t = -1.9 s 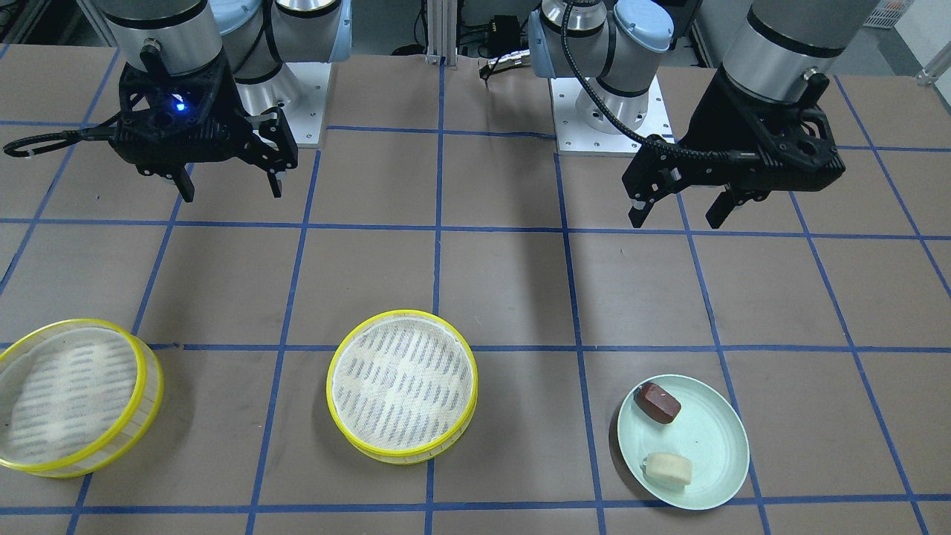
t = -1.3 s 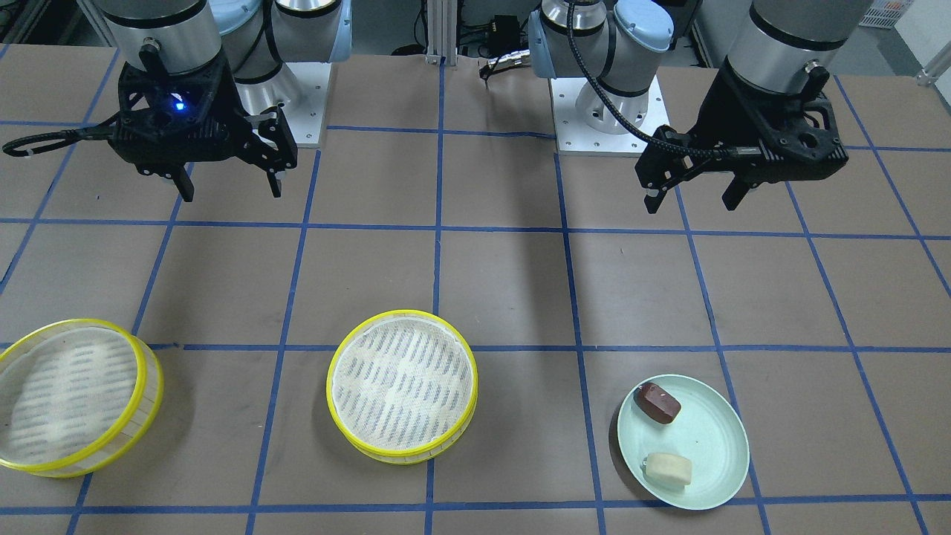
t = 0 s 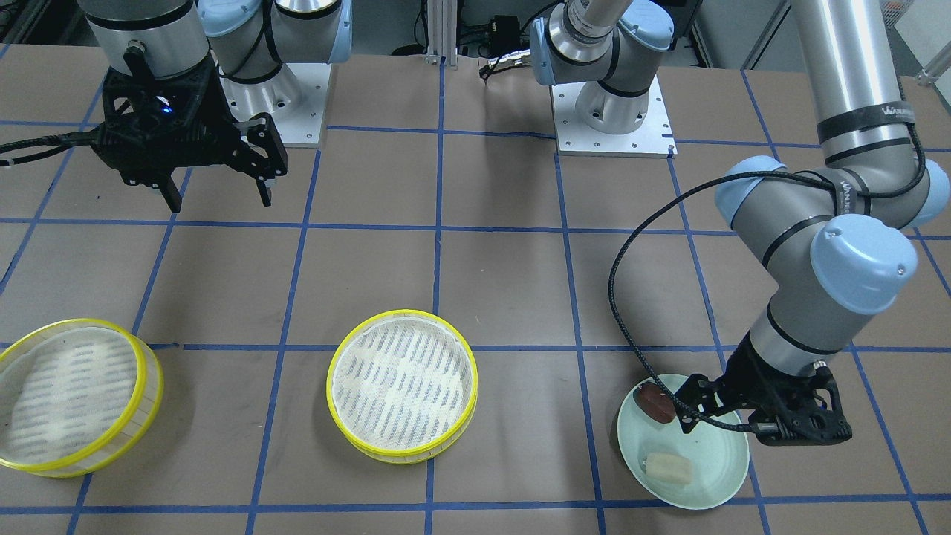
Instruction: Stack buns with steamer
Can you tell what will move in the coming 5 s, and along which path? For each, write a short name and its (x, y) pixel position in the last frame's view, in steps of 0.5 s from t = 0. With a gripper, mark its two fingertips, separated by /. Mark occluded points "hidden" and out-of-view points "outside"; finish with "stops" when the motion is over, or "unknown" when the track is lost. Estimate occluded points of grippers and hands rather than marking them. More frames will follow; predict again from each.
white bun: (667, 470) (676, 473) (685, 477) (678, 475) (576, 444) (474, 412) (444, 406) (438, 406) hidden hidden hidden
yellow-rimmed steamer tray: (73, 397) (73, 397) (73, 397) (73, 397) (73, 397) (73, 397) (72, 393) (76, 389) (173, 385) (284, 381) (395, 377)
robot's left gripper: (759, 423)/(695, 424) (715, 459)/(660, 457) (699, 468)/(656, 465) (697, 472)/(686, 473) (613, 460)/(603, 462) (475, 411)/(465, 414) (469, 377)/(425, 385) (541, 386)/(482, 393) (675, 398)/(614, 397) (707, 395)/(652, 386) (697, 405)/(651, 396)
robot's right gripper: (267, 203)/(185, 209) (139, 296)/(51, 302) (26, 409)/outside (9, 424)/outside (17, 398)/outside (9, 396)/outside outside outside (87, 387)/(81, 387) (224, 374)/(217, 374) (320, 356)/(314, 355)

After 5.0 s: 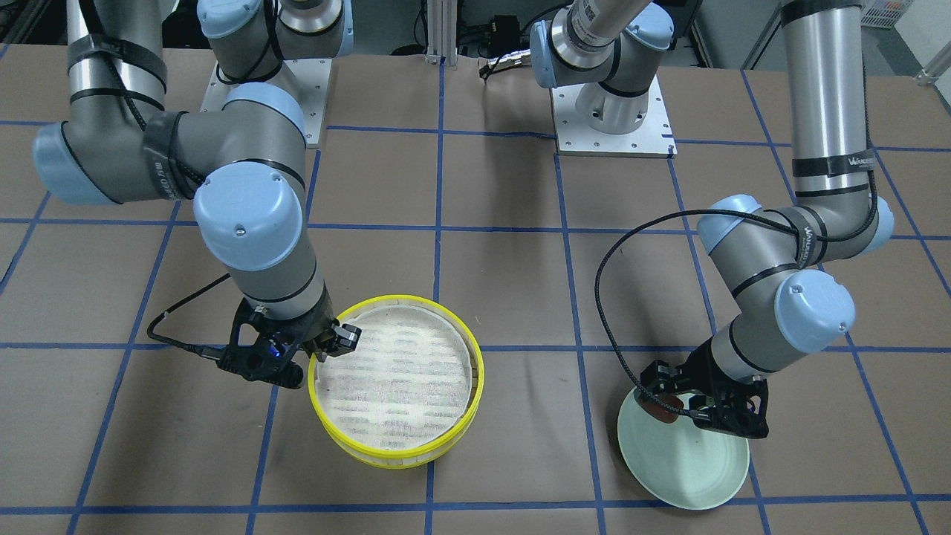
brown bun: (657, 401) (675, 410) (693, 419) (701, 425) (643, 414) (585, 403) (489, 380) (440, 394) (427, 408) stops
robot's left gripper: (697, 405)/(651, 396) (686, 411)/(668, 409) (708, 424)/(699, 424) (719, 423)/(713, 424) (685, 416)/(679, 417) (578, 400)/(572, 401) (461, 370)/(455, 373) (454, 358)/(424, 371) (497, 349)/(440, 362) (644, 326)/(575, 330) (730, 253)/(655, 260)
robot's right gripper: (320, 356)/(314, 355) (335, 352)/(329, 351) (333, 350)/(328, 349) (333, 348)/(328, 346) (332, 348)/(319, 345) (336, 342)/(273, 335) (282, 251)/(199, 267) (267, 222)/(183, 245) (266, 220)/(182, 241) (267, 201)/(183, 209) (263, 194)/(178, 197)

